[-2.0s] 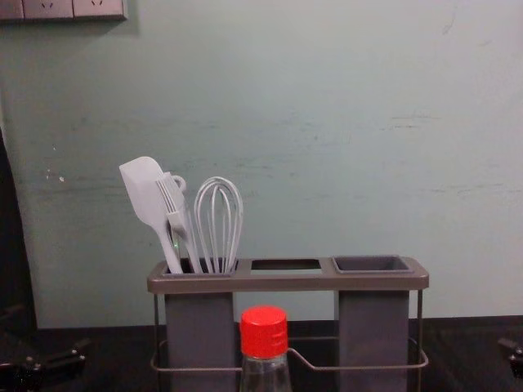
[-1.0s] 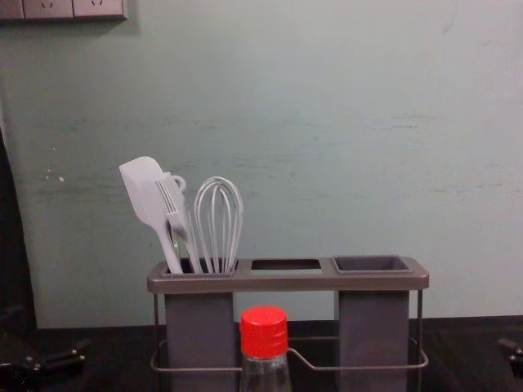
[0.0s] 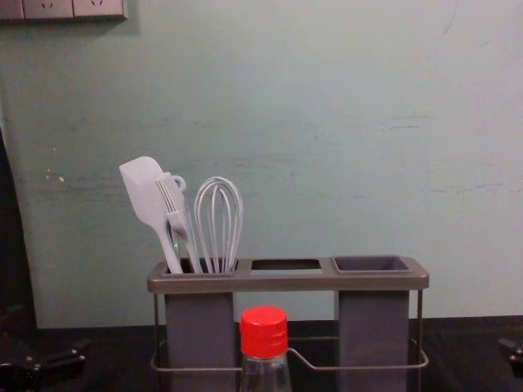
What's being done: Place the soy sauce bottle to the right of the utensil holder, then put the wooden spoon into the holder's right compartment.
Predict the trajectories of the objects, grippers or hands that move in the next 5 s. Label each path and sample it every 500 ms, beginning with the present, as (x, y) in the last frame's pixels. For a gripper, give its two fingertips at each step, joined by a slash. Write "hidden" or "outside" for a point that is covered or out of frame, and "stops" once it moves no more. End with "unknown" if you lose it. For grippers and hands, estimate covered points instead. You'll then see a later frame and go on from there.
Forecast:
robot's right gripper: (506, 348)/outside (518, 289)/outside outside (476, 305)/outside (386, 337)/(429, 286) (308, 376)/(353, 321) (261, 372)/(309, 317) (240, 363)/(288, 314) (224, 356)/(274, 308) (224, 354)/(274, 307) (227, 350)/(271, 308)

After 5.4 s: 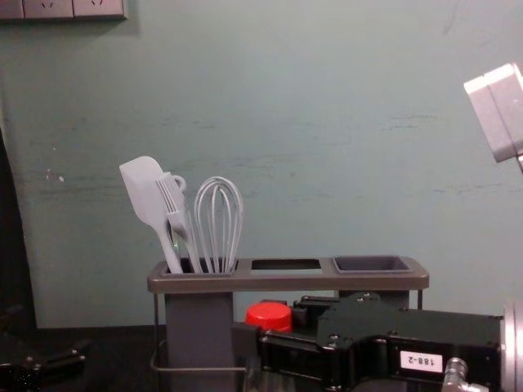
soy sauce bottle with red cap: (270, 378) (272, 377) (275, 364) (396, 361) (504, 358) (521, 342) (506, 325) (483, 317) (478, 320) (477, 326) (479, 333)
robot's right gripper: (237, 340)/(262, 316) (241, 337)/(260, 319) (244, 312)/(263, 294) (317, 300)/(335, 281) (492, 299)/(506, 282) outside (486, 247)/(502, 238) (457, 250)/(474, 241) (452, 256)/(470, 247) (450, 260)/(467, 251) (451, 265)/(468, 257)

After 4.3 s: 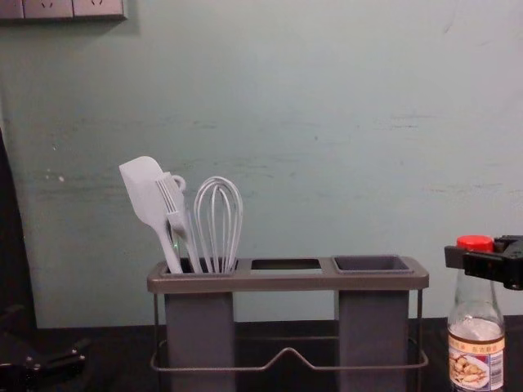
soy sauce bottle with red cap: (476, 323) (478, 330) (480, 335) stops
robot's right gripper: (451, 256)/(468, 247) (451, 265)/(468, 257) (443, 268)/(473, 253) (436, 271)/(482, 250) (456, 237)/(504, 214) (447, 181)/(489, 155) (361, 260)/(407, 219) outside/(379, 386) outside outside outside

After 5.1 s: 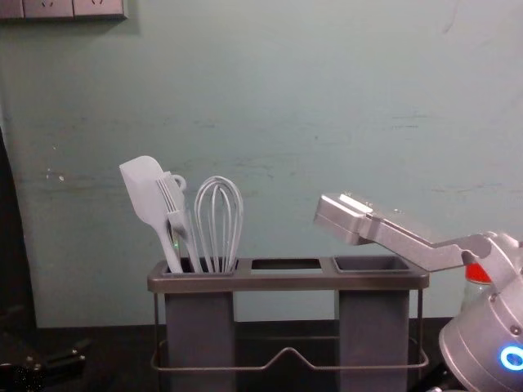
wooden spoon: hidden hidden hidden hidden hidden hidden (309, 390) (327, 364) (337, 275) (336, 157) (337, 126)
robot's right gripper: outside outside outside outside outside outside outside (273, 388)/(321, 351) (272, 189)/(322, 166) (271, 55)/(320, 46) (280, 66)/(324, 56)

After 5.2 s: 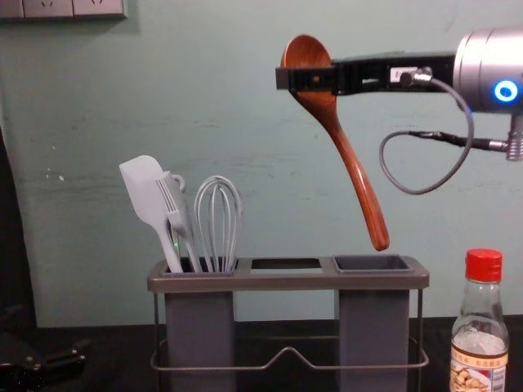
wooden spoon: (337, 136) (328, 158) (338, 183) (361, 180) (372, 187) (365, 209) (363, 236) (362, 252) (361, 265) (353, 268) (349, 269)
robot's right gripper: (282, 80)/(325, 70) (273, 106)/(315, 95) (282, 132)/(323, 120) (314, 123)/(356, 110) (345, 133)/(386, 119) (332, 157)/(374, 144) (331, 184)/(372, 171) (331, 201)/(372, 187) (329, 218)/(370, 202) (331, 220)/(374, 204) (328, 220)/(378, 202)

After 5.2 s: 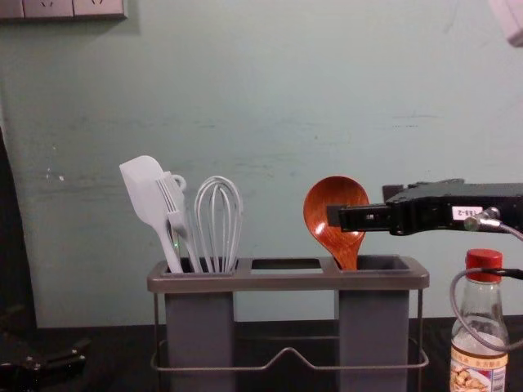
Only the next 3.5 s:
robot's right gripper: (332, 216)/(385, 195) (392, 224)/(462, 191) (469, 290)/outside (463, 352)/outside (461, 359)/outside stops

